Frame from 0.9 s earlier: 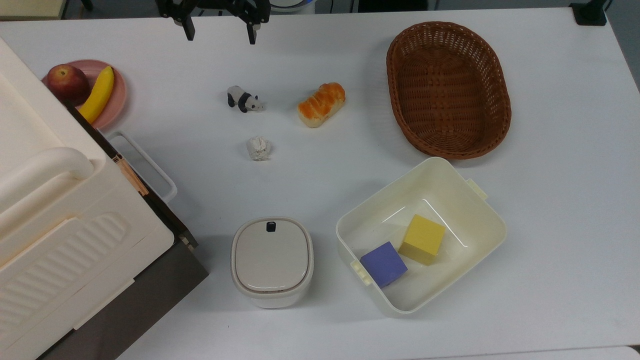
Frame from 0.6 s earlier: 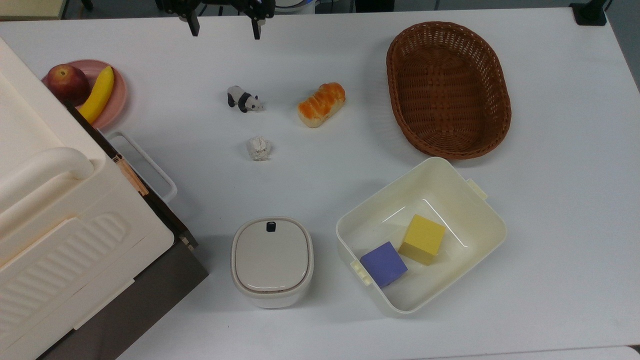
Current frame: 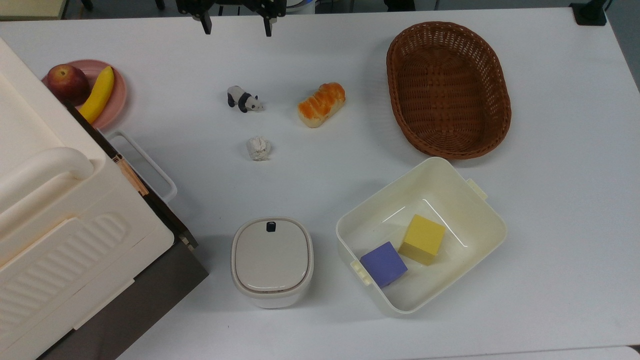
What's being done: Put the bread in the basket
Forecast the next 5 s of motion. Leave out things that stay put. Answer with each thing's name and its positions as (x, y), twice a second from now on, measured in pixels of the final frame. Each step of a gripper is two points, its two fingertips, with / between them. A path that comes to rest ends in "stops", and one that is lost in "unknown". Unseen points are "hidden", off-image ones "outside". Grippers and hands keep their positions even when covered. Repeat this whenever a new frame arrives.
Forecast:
golden bread roll: (322, 105) (322, 105) (322, 105) (322, 105) (322, 105) (322, 105) (322, 105) (322, 105) (318, 105) (322, 109) (348, 111)
black two-finger gripper: (208, 33)/(269, 36) (222, 38)/(281, 44) (233, 54)/(287, 68) (258, 62)/(304, 84) (283, 66)/(324, 91) (292, 75)/(331, 98) (299, 84)/(338, 105) (303, 90)/(335, 112) (308, 96)/(329, 112) (313, 99)/(329, 110) (340, 100)/(356, 110)

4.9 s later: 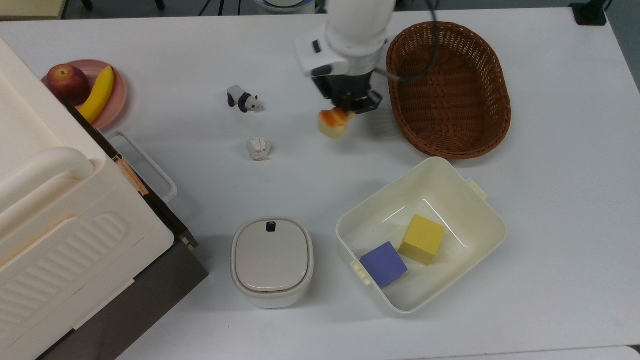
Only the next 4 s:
golden bread roll: (340, 114) (409, 89) (420, 90) (422, 95) stops
black two-finger gripper: (332, 103)/(348, 113) (401, 79)/(416, 85) (418, 76)/(450, 81) (421, 76)/(466, 82) (390, 79)/(441, 85) (314, 58)/(368, 60) (259, 29)/(317, 29) (240, 18)/(301, 17) (241, 18)/(303, 17)

